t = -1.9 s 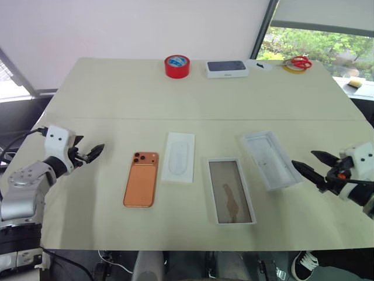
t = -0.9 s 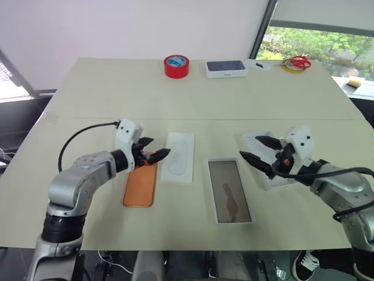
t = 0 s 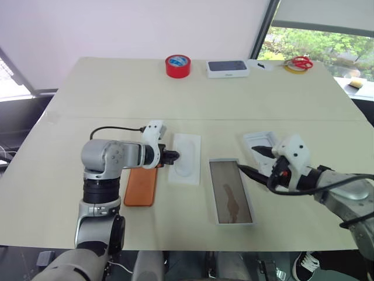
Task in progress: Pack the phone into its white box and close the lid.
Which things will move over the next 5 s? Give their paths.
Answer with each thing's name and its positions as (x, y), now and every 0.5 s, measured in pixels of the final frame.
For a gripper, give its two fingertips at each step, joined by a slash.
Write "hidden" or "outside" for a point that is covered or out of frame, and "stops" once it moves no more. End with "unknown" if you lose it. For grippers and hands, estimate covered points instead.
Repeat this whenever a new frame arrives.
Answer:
white insert tray: (185, 159) (188, 156) (189, 145) (182, 132) (197, 138) (195, 142) (204, 148) (204, 148) (205, 149) stops
white box base with brown interior: (231, 191) (231, 191) (234, 190) (218, 159) (215, 152) stops
left gripper: (179, 155)/(177, 156) (182, 145)/(179, 148) (181, 136)/(178, 139) (173, 126)/(171, 128) (188, 132)/(186, 135) (186, 136)/(187, 140) (203, 131)/(200, 134) (172, 145)/(154, 136) (164, 169)/(150, 152) (168, 170)/(154, 153) (170, 170)/(156, 153)
right gripper: (237, 165)/(251, 148) (230, 214)/(234, 188) (224, 223)/(226, 219) (213, 189)/(214, 184) (226, 178)/(230, 157) (234, 170)/(242, 149) (227, 164)/(235, 145) (212, 139)/(211, 136) (205, 148)/(205, 145) (208, 152)/(209, 149) (202, 148)/(203, 145)

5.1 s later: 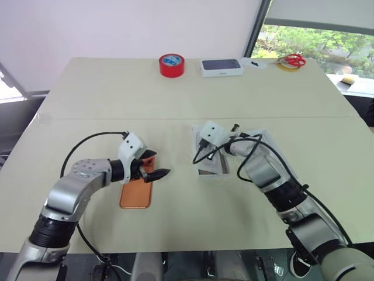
orange phone: (138, 180) (138, 180) (138, 180) (138, 180) (138, 180) (138, 180) (152, 177) (163, 172) stops
white insert tray: (207, 149) (206, 150) (210, 150) (212, 150) (212, 150) (212, 150) (215, 150) (217, 152) (215, 152) (217, 152) (212, 150)
left gripper: (171, 170)/(157, 153) (171, 171)/(158, 153) (173, 174)/(160, 155) (172, 174)/(159, 155) (164, 163)/(150, 149) (139, 182)/(122, 175) (154, 181)/(138, 178) (167, 172)/(148, 172) (169, 173)/(151, 169) (170, 168)/(151, 168) (181, 172)/(162, 172)
right gripper: (200, 147)/(202, 144) (207, 152)/(209, 149) (206, 153)/(207, 150) (205, 153)/(206, 150) (192, 151)/(193, 148) (179, 173)/(180, 170) (174, 180)/(174, 177) (177, 177)/(178, 173) stops

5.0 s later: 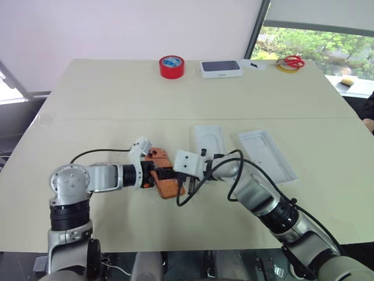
orange phone: (164, 173) (161, 173) (161, 174) (165, 162) (181, 150) (212, 147) (219, 149) (216, 151) (220, 152) (236, 161) (253, 170)
white box base with brown interior: (212, 152) (210, 152) (210, 152) (212, 152) (215, 152) (216, 152) (217, 152) (217, 152) (220, 153) (237, 162) (253, 171)
white box lid with orange phone picture: (266, 158) (266, 158) (266, 158) (268, 159) (271, 160) (272, 161) (272, 161) (272, 161) (274, 161) (283, 161) (291, 161)
left gripper: (181, 172)/(162, 172) (171, 166)/(158, 169) (159, 166)/(148, 170) (156, 154)/(152, 157) (173, 142)/(169, 144) (205, 138)/(201, 141) (211, 138)/(207, 141) (202, 139)/(199, 142) (200, 156)/(199, 158) (218, 163)/(216, 164) (235, 170)/(233, 171)
right gripper: (176, 177)/(177, 173) (175, 177)/(176, 173) (175, 177)/(175, 174) (180, 168)/(181, 165) (204, 155)/(206, 153) (245, 155)/(247, 153) (253, 154)/(255, 153) (246, 154)/(248, 152) (237, 158)/(238, 155) (254, 168)/(255, 165) (271, 177)/(272, 174)

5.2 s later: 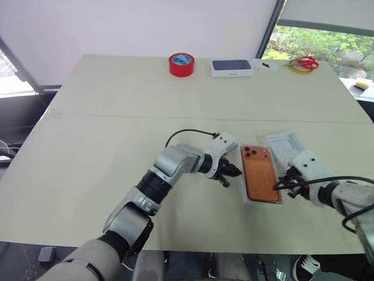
white box lid with orange phone picture: (295, 162) (296, 162) (295, 162) (272, 151) (243, 136) (230, 149) (243, 163) (254, 168) (259, 171) (263, 171) (263, 171)
left gripper: (242, 173)/(240, 174) (215, 167)/(214, 165) (207, 176)/(207, 173) (203, 169)/(202, 166) (198, 157)/(197, 154) (211, 152)/(209, 149) (235, 157)/(233, 154) (235, 162)/(233, 158) (227, 165)/(226, 162) (241, 174)/(240, 171) (246, 171)/(244, 168)
right gripper: (278, 181)/(279, 178) (275, 169)/(288, 163) (275, 167)/(290, 161) (256, 154)/(266, 149) (232, 136)/(237, 134) (226, 139)/(230, 138) (251, 141)/(254, 139) (278, 150)/(280, 148) (284, 164)/(285, 162) (279, 164)/(280, 162) (275, 173)/(276, 171)

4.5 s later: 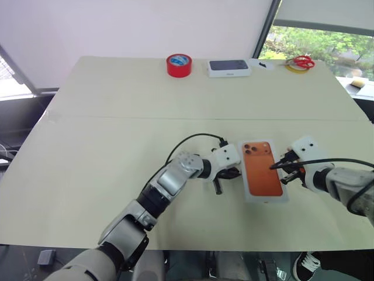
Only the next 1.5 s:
left gripper: (241, 174)/(240, 171) (246, 171)/(244, 168) (251, 168)/(249, 165) (253, 164)/(252, 162)
right gripper: (279, 164)/(280, 162) (275, 173)/(276, 171) (271, 182)/(273, 180) (269, 188)/(271, 186)

